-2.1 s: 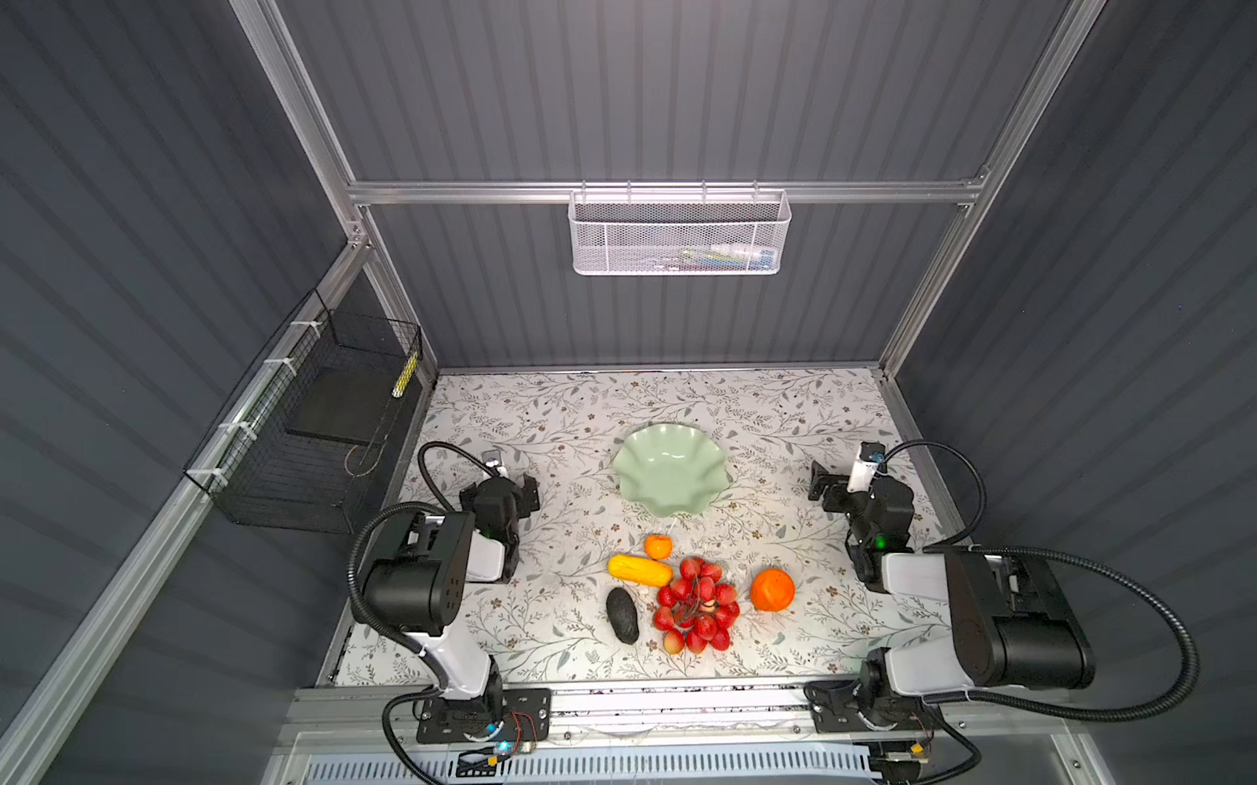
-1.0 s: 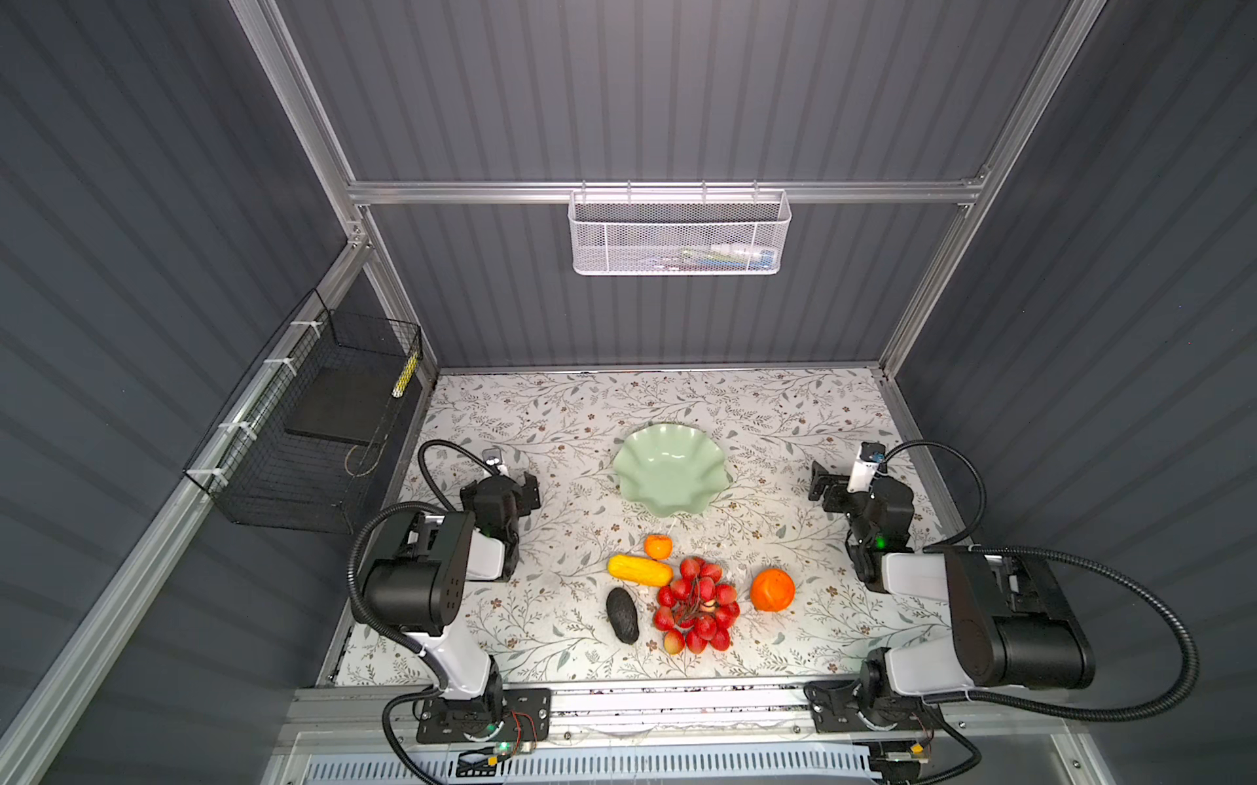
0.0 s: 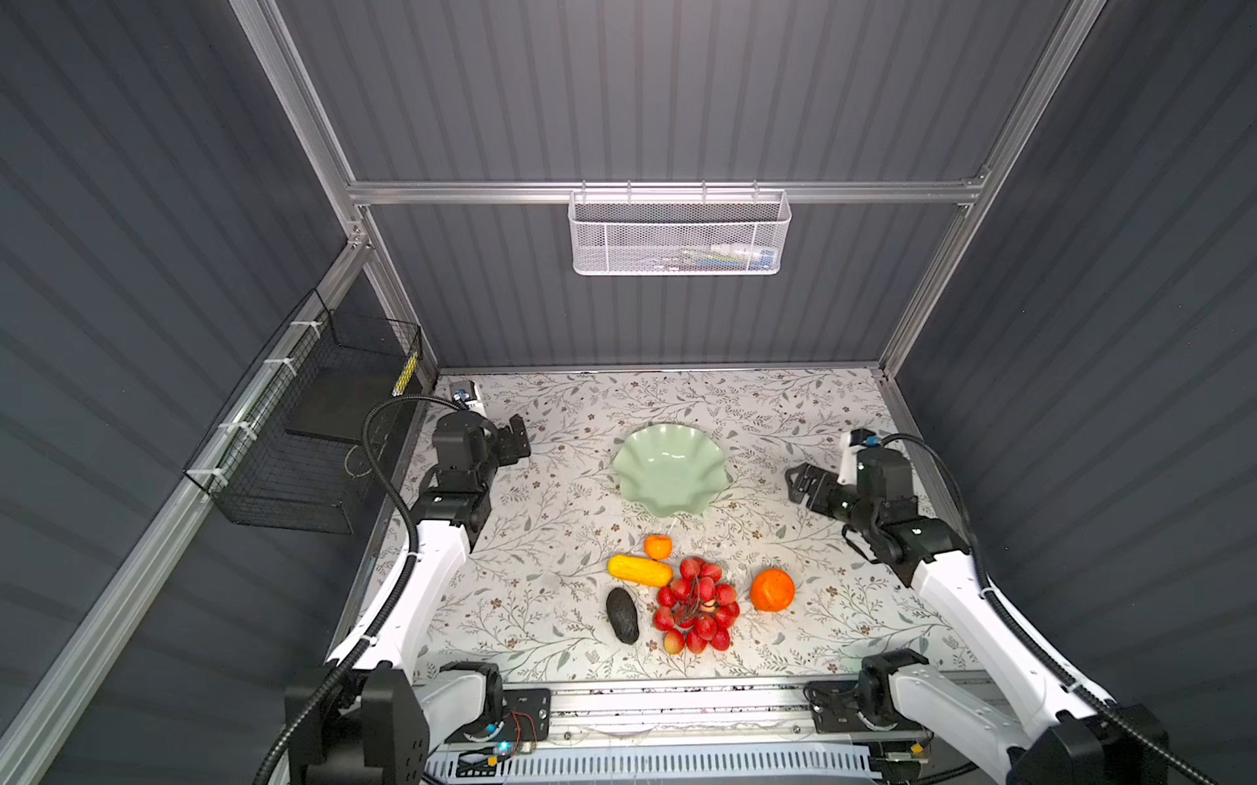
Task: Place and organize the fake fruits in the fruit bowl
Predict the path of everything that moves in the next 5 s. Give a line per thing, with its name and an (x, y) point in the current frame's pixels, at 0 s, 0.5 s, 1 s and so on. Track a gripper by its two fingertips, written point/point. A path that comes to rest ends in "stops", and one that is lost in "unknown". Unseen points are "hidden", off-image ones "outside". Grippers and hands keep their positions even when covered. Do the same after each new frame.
large orange: (772, 589) (771, 588) (766, 587) (749, 495) hidden hidden (683, 463) stops
robot's left gripper: (463, 427)/(515, 418) (461, 427)/(514, 417) (460, 428)/(513, 418) (460, 431)/(513, 421) (463, 433)/(515, 424) (466, 434)/(518, 425) (490, 435)/(529, 428) (581, 547)/(617, 546) (608, 593)/(646, 596) (610, 609)/(638, 611) (611, 584)/(634, 587)
robot's right gripper: (790, 472)/(830, 486) (753, 577)/(799, 587) (752, 586)/(783, 594) (740, 505)/(770, 506) (674, 459)/(700, 452) (666, 462)/(694, 454) (679, 412)/(724, 405) (733, 432)/(778, 434) stops

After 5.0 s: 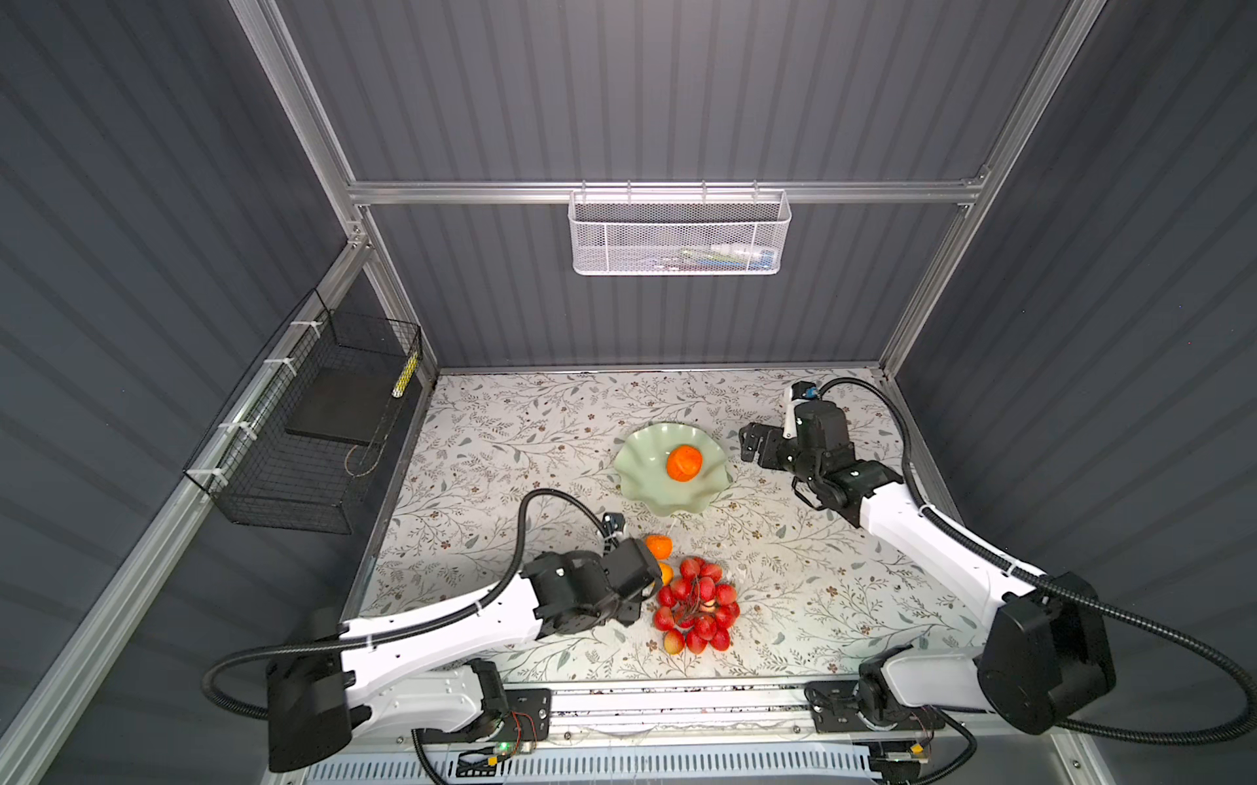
long yellow fruit: (640, 569) (640, 569) (640, 569) (640, 569) (640, 569) (640, 569) (640, 569) (640, 572) (647, 553) (657, 525) (667, 498)
robot's left gripper: (611, 585)/(634, 587) (630, 464)/(651, 468) (650, 442)/(669, 447) (646, 449)/(673, 457) (579, 409)/(630, 415) (483, 435)/(533, 425) (468, 424)/(521, 415) stops
robot's right gripper: (741, 432)/(785, 437) (749, 435)/(792, 443) (752, 442)/(794, 451) (754, 442)/(796, 450) (719, 460)/(756, 459) (638, 540)/(663, 516) (615, 568)/(636, 538) (613, 575)/(626, 556) (609, 514)/(621, 498) (650, 473)/(660, 459) (633, 482)/(655, 451)

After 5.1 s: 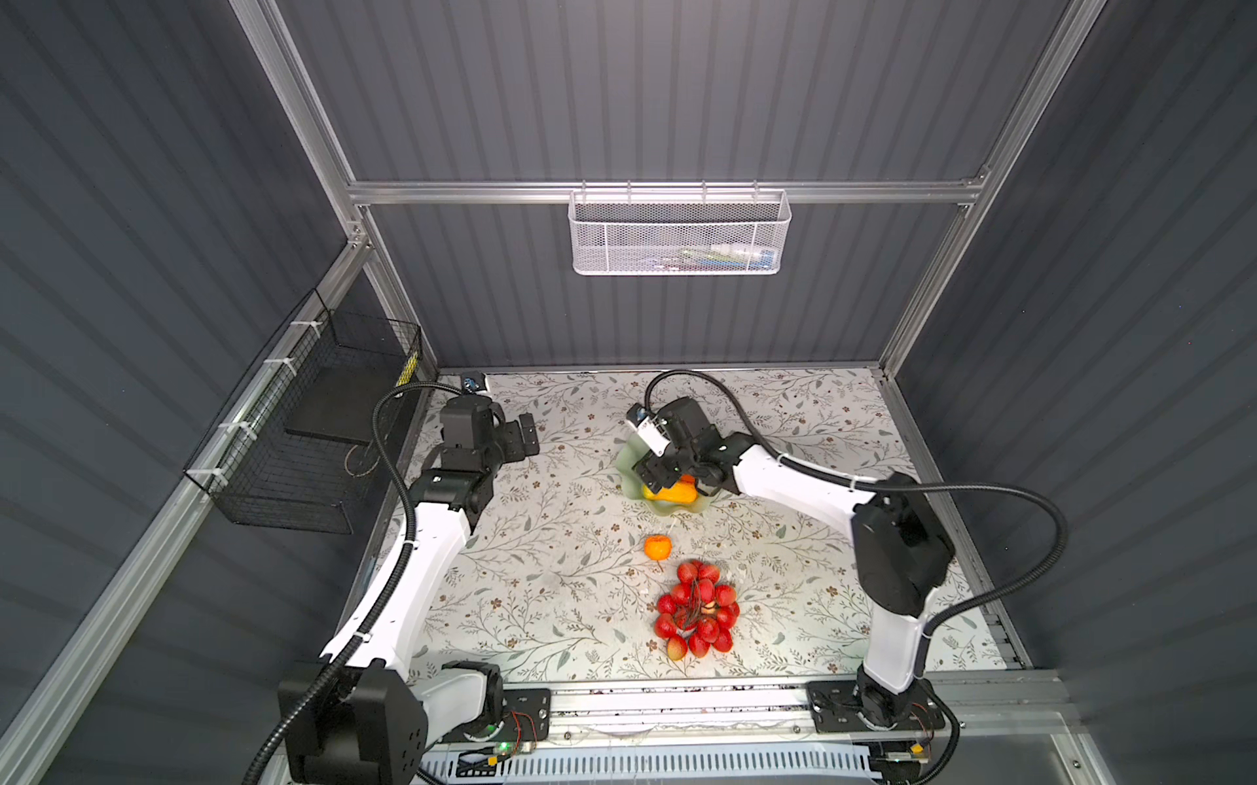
small orange fruit: (658, 546) (658, 546) hidden hidden hidden hidden hidden hidden hidden (646, 445) (646, 445)
robot's left gripper: (473, 428)/(526, 420) (562, 469)/(598, 468) (636, 549)/(678, 560) (643, 538)/(682, 547) (648, 544)/(670, 549) (628, 460)/(651, 462) (640, 437)/(659, 441) (635, 438)/(659, 442) (613, 425)/(655, 431) (502, 409)/(555, 404) (491, 416)/(543, 409)
robot's right gripper: (636, 469)/(663, 438) (725, 431)/(768, 426) (743, 423)/(782, 426) (748, 429)/(786, 433) (747, 429)/(785, 434) (747, 429)/(783, 436) (752, 433)/(788, 440) (753, 435)/(789, 443) (750, 447)/(785, 453) (694, 564)/(723, 537) (681, 640)/(696, 598)

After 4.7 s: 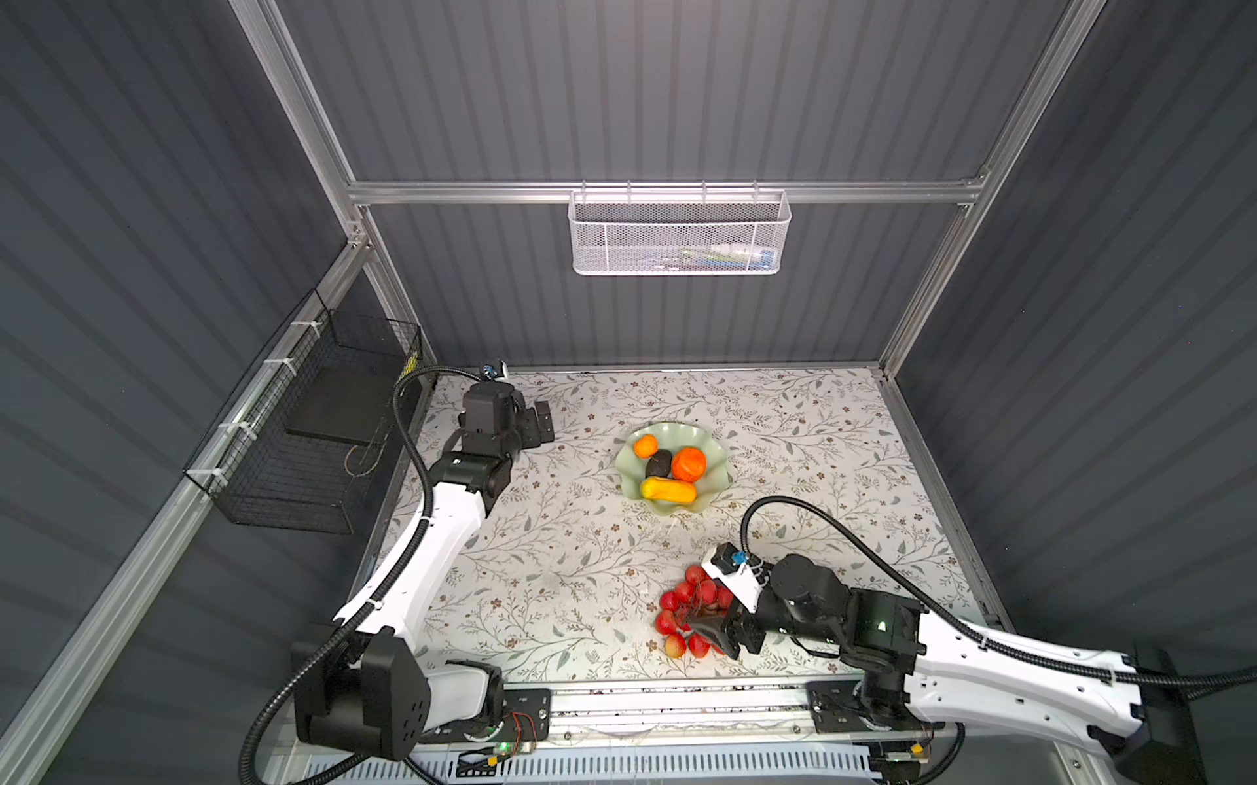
bunch of red berries: (697, 610) (697, 610) (697, 606) (701, 587) (723, 506) (694, 478) (676, 464) stops
robot's right gripper: (691, 621)/(711, 579) (676, 628)/(690, 593) (673, 602)/(681, 588) (689, 558)/(691, 556) (728, 471)/(730, 469) (692, 439)/(694, 437) (661, 418)/(665, 415) (651, 415)/(677, 401) (674, 394)/(714, 379) (711, 559)/(752, 548) (697, 593)/(735, 589)

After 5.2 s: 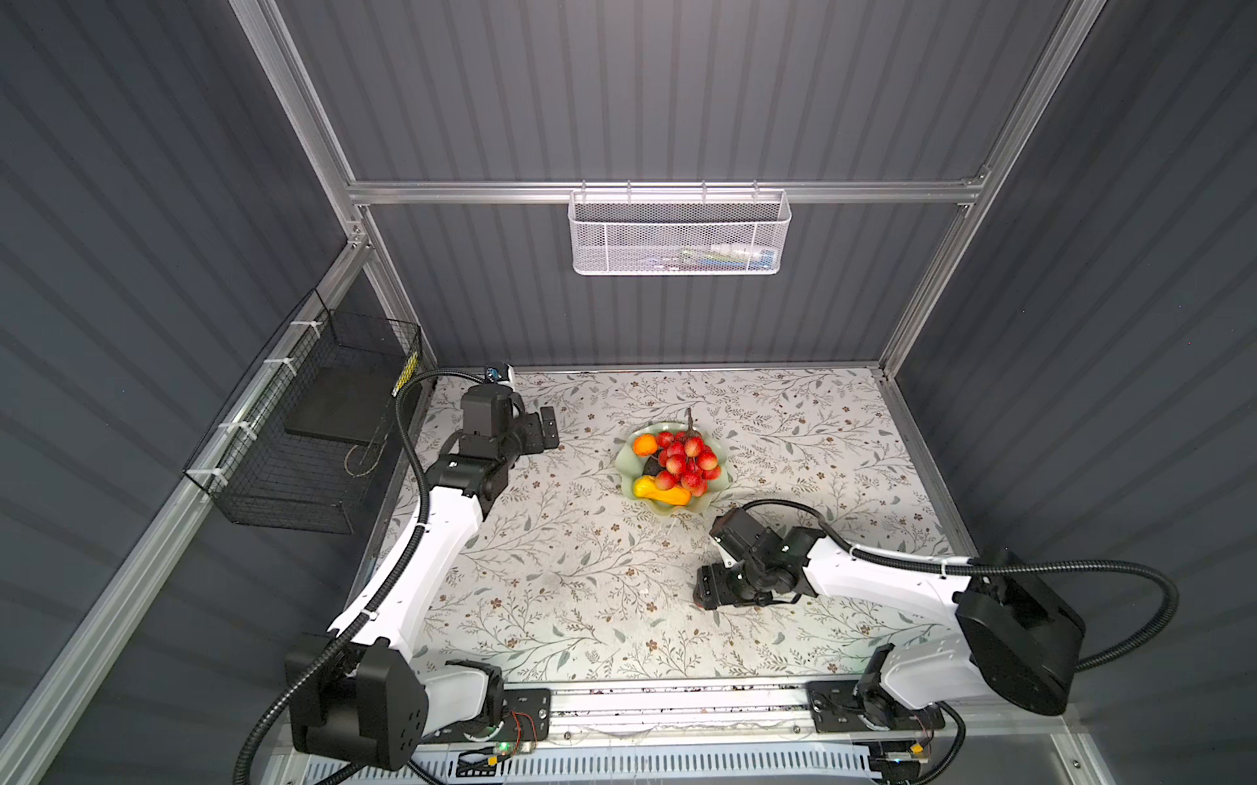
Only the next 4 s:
red and yellow strawberry: hidden (703, 590) (701, 587) (668, 493) hidden hidden (642, 461) stops
robot's left gripper: (495, 419)/(547, 414) (495, 419)/(547, 414) (495, 419)/(547, 413) (495, 419)/(546, 413) (494, 418)/(546, 413) (494, 418)/(546, 413) (490, 421)/(543, 416) (485, 482)/(534, 481) (479, 489)/(524, 483)
robot's right gripper: (696, 598)/(731, 594) (683, 586)/(715, 584) (689, 579)/(709, 576) (646, 461)/(666, 453) (627, 454)/(644, 443) (616, 457)/(645, 438) (673, 415)/(718, 396) (819, 464)/(869, 470) (819, 472)/(867, 477)

